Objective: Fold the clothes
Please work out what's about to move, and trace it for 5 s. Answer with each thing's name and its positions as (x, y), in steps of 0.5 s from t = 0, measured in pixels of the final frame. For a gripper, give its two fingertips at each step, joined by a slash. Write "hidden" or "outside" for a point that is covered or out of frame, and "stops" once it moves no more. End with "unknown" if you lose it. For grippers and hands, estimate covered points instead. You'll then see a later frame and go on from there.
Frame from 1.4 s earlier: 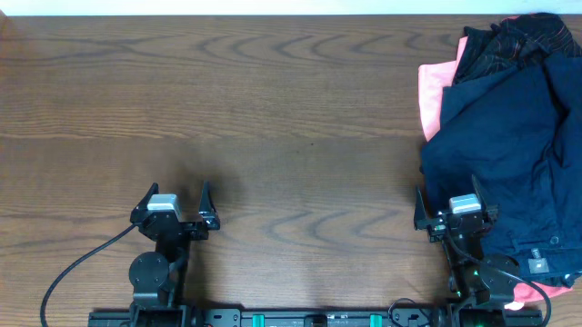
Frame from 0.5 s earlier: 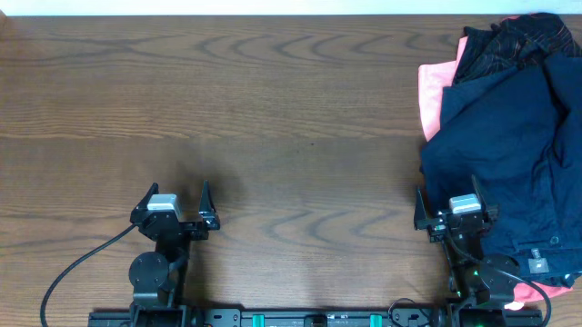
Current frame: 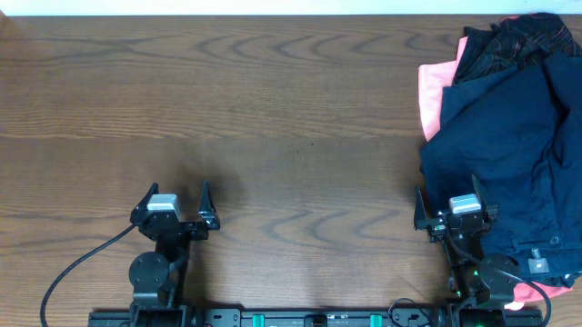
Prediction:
navy blue shorts: (512, 168) (512, 168) (512, 168) (512, 168) (512, 168) (505, 166) (468, 157) (431, 148) (396, 141) (371, 142) (371, 142)
robot's left gripper: (159, 187)/(206, 185) (159, 187)/(206, 185) (157, 179)/(205, 177) (161, 172)/(209, 167) (165, 175)/(211, 169) (169, 175)/(214, 170) (172, 174)/(217, 170) (172, 174)/(217, 170) (179, 174)/(224, 171) (219, 183)/(257, 176) (281, 207)/(316, 194)
robot's right gripper: (418, 186)/(471, 176) (419, 184)/(470, 176) (435, 166)/(489, 163) (424, 135)/(471, 133) (421, 149)/(467, 152) (419, 159)/(463, 165) (447, 156)/(447, 156) (380, 88)/(380, 88) (280, 128)/(295, 119) (372, 109)/(416, 105) (440, 120)/(487, 130)

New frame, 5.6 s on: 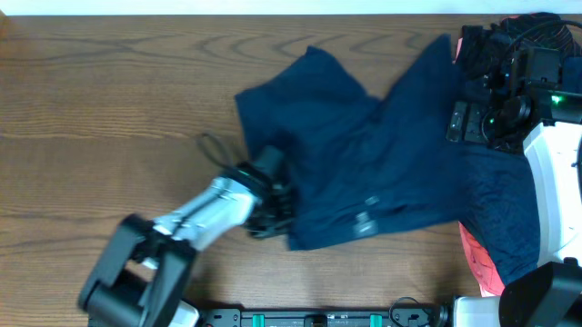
navy blue shorts: (358, 151) (240, 149) (216, 150) (216, 150) (207, 146) (197, 142) (191, 136) (198, 128) (204, 135) (206, 145) (204, 138)
robot's left gripper: (288, 230)/(289, 230) (127, 153)/(140, 140) (170, 219)/(204, 187) (231, 254)/(256, 230) (211, 250)/(212, 249) (169, 237)/(170, 236) (169, 238)/(170, 237) (181, 218)/(182, 217) (180, 241)/(194, 227) (183, 272)/(213, 241) (199, 254)/(207, 240)
robot's right gripper: (450, 128)/(498, 139) (440, 133)/(487, 143) (410, 132)/(454, 136) (401, 135)/(443, 139) (391, 136)/(430, 138) (320, 167)/(348, 170) (315, 160)/(332, 167) (343, 126)/(343, 126) (398, 154)/(401, 154) (376, 158)/(393, 158) (375, 157)/(394, 158)

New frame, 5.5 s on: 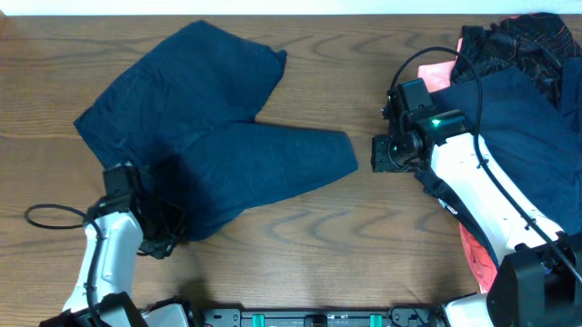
navy blue shorts: (202, 132) (200, 151) (206, 152) (228, 148) (280, 142) (289, 147) (272, 149) (278, 149) (291, 148) (300, 146) (307, 145)
robot's left gripper: (181, 233)/(182, 232) (187, 264)/(188, 263) (187, 267)/(188, 266) (193, 228)/(194, 227) (209, 222)/(210, 222) (201, 189)/(202, 188) (181, 170)/(183, 166) (142, 190)/(163, 152) (153, 209)/(180, 175) (178, 191)/(207, 163) (211, 186)/(227, 174)
robot's right gripper: (373, 161)/(394, 162) (337, 193)/(360, 195) (332, 182)/(344, 185) (370, 159)/(370, 159) (420, 144)/(420, 144) (407, 102)/(407, 102) (348, 85)/(349, 85) (340, 110)/(361, 107) (364, 150)/(380, 149) (393, 143)/(421, 144) (371, 121)/(401, 120)

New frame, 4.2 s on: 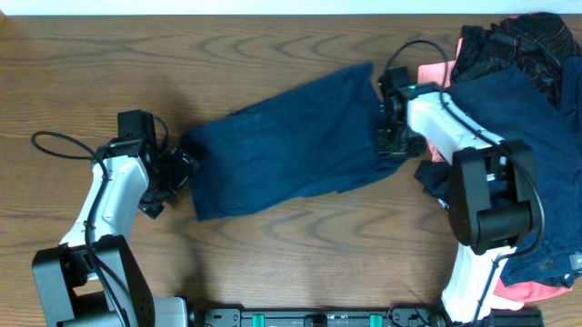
navy blue shorts: (296, 147) (303, 146) (298, 150) (273, 161) (264, 168) (290, 161) (308, 161) (315, 164) (317, 168) (320, 173) (323, 174)
robot's left gripper: (164, 204)/(193, 173) (189, 190)/(218, 165) (226, 187)/(227, 186) (206, 170)/(207, 170) (204, 162)/(205, 161) (239, 146)/(240, 145) (329, 137)/(340, 136) (271, 114)/(296, 107) (260, 144)/(284, 138) (246, 201)/(265, 197) (249, 146)/(289, 143)
robot's right gripper: (387, 154)/(405, 154) (383, 120)/(414, 121) (363, 126)/(384, 123) (284, 171)/(291, 168) (259, 181)/(274, 172) (350, 158)/(364, 155) (343, 175)/(357, 172) (389, 131)/(410, 131) (334, 173)/(351, 169) (334, 186)/(355, 183) (347, 141)/(375, 136)

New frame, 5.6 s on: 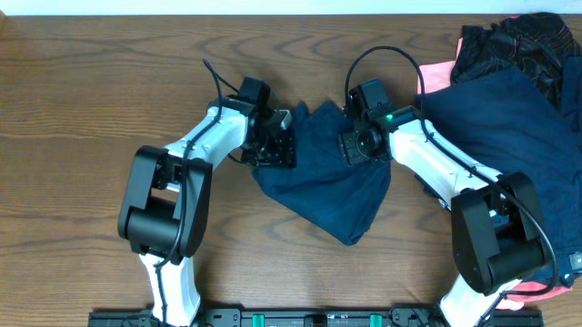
navy blue shorts: (325, 173) (276, 138) (119, 116) (97, 134) stops
robot's left gripper: (282, 165)/(296, 166) (228, 142)/(229, 142) (93, 158)/(93, 157) (100, 202)/(105, 161) (138, 163)/(168, 129) (170, 193)/(216, 176) (153, 222)/(203, 215) (146, 237)/(198, 233) stops
robot's right gripper: (346, 153)/(373, 147) (377, 128)/(411, 123) (390, 134)/(424, 131) (398, 130)/(442, 128) (386, 138)/(429, 137) (397, 155)/(440, 161) (432, 178)/(481, 189) (433, 225)/(483, 239) (437, 202)/(487, 213) (427, 182)/(477, 182) (423, 182)/(475, 180)

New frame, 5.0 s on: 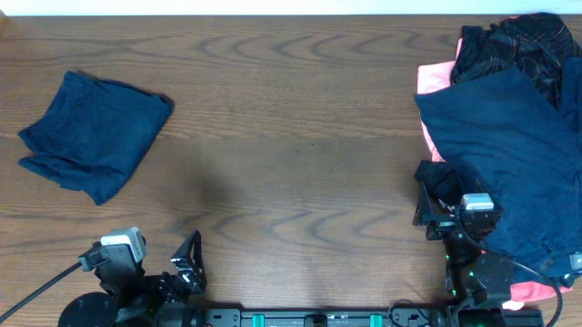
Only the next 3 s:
robot's left gripper: (147, 237)/(198, 233) (147, 237)/(198, 233) (147, 240)/(198, 235) (145, 229)/(194, 222) (152, 186)/(202, 185) (157, 187)/(205, 186) (157, 187)/(205, 186)

